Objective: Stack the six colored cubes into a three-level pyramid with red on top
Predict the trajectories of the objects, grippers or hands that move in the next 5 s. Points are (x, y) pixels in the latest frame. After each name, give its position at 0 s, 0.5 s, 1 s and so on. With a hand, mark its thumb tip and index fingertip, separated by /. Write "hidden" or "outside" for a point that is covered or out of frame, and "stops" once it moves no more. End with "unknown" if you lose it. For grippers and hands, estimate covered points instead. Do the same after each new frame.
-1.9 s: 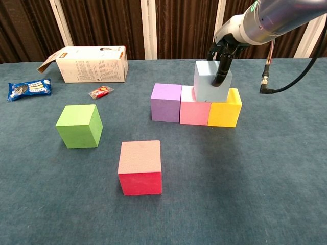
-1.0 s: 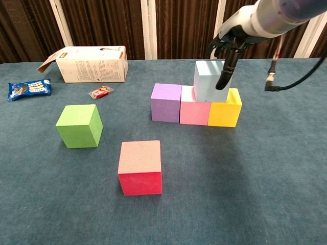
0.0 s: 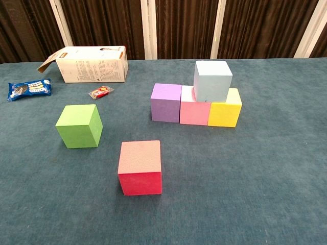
green cube: (80, 126) (80, 126) (80, 126) (80, 126) (80, 126) (80, 126) (81, 121) (83, 96) (106, 65) (139, 58) (152, 66)
left robot hand: outside outside (39, 125)/(67, 81) (61, 129)/(83, 89) (66, 131)/(86, 97) (70, 132)/(88, 104) (71, 125)/(87, 100) (72, 98)/(89, 74) (96, 65)/(109, 43) (131, 57)/(142, 36) (146, 64)/(156, 44)

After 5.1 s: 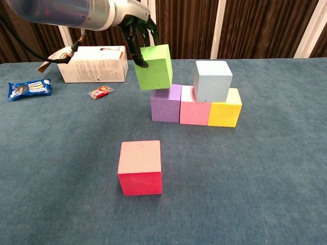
green cube: (153, 67) (160, 71) (169, 76) (176, 77) (178, 75) (177, 77) (179, 77) (180, 78) stops
left robot hand: (148, 66)/(157, 46) (155, 71)/(164, 50) (165, 75)/(173, 55) (172, 77)/(180, 57) (174, 74)/(183, 54) (174, 77)/(182, 57) (175, 76)/(184, 56) (176, 78)/(185, 58) stops

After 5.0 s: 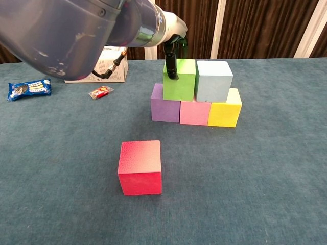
left robot hand: (177, 79)/(185, 57) (179, 79)/(188, 53) (180, 55)/(191, 24) (125, 29)/(143, 1) (71, 62)/(96, 24) (99, 98)/(123, 65) (122, 110)/(143, 75) (134, 114)/(154, 77) (139, 116)/(159, 79) (143, 117)/(162, 80) (145, 118)/(165, 81)

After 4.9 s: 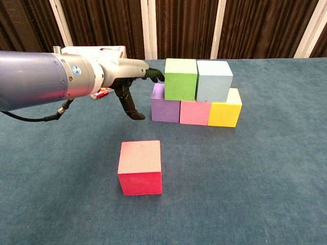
left robot hand: (145, 118)/(165, 81) (146, 117)/(165, 80) (142, 112)/(161, 75) (146, 106)/(163, 69) (149, 107)/(165, 70) (152, 109)/(168, 70) (148, 105)/(165, 68) (128, 81)/(144, 39) (48, 43)/(69, 0) outside outside
right robot hand: outside outside outside outside outside outside outside outside outside (321, 181)/(306, 106) (285, 187)/(245, 113)

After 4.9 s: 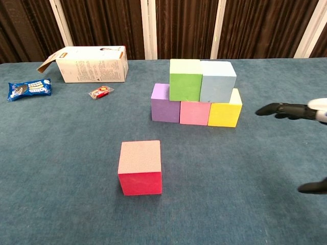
red cube: (141, 168) (141, 168) (141, 168) (141, 168) (141, 168) (141, 168) (141, 167) (143, 164) (182, 155) (238, 144) (288, 79)
right robot hand: (299, 189)/(256, 113) (227, 178)/(202, 110) (190, 177)/(172, 112) (172, 187)/(156, 123) (154, 190)/(142, 136) (142, 188)/(134, 143) (142, 181)/(137, 143) (143, 177)/(141, 140) (183, 168)/(179, 129) (241, 155)/(231, 117) (292, 87)/(288, 50)

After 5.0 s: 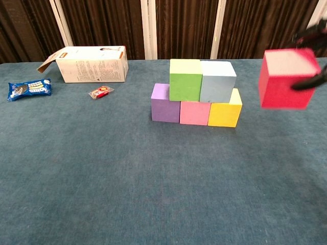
red cube: (288, 79) (263, 24) (197, 12) (181, 17) (186, 22) (195, 29) (203, 38) (207, 43) (207, 45) (205, 46) (205, 51)
right robot hand: (292, 87)/(288, 50) (266, 22)/(263, 8) (199, 7)/(200, 0) (182, 15)/(187, 0) (187, 22)/(192, 0) (196, 30)/(199, 3) (204, 39)/(206, 11) (208, 44)/(209, 17) (209, 46)/(208, 19) (207, 48)/(207, 21) (207, 52)/(206, 26)

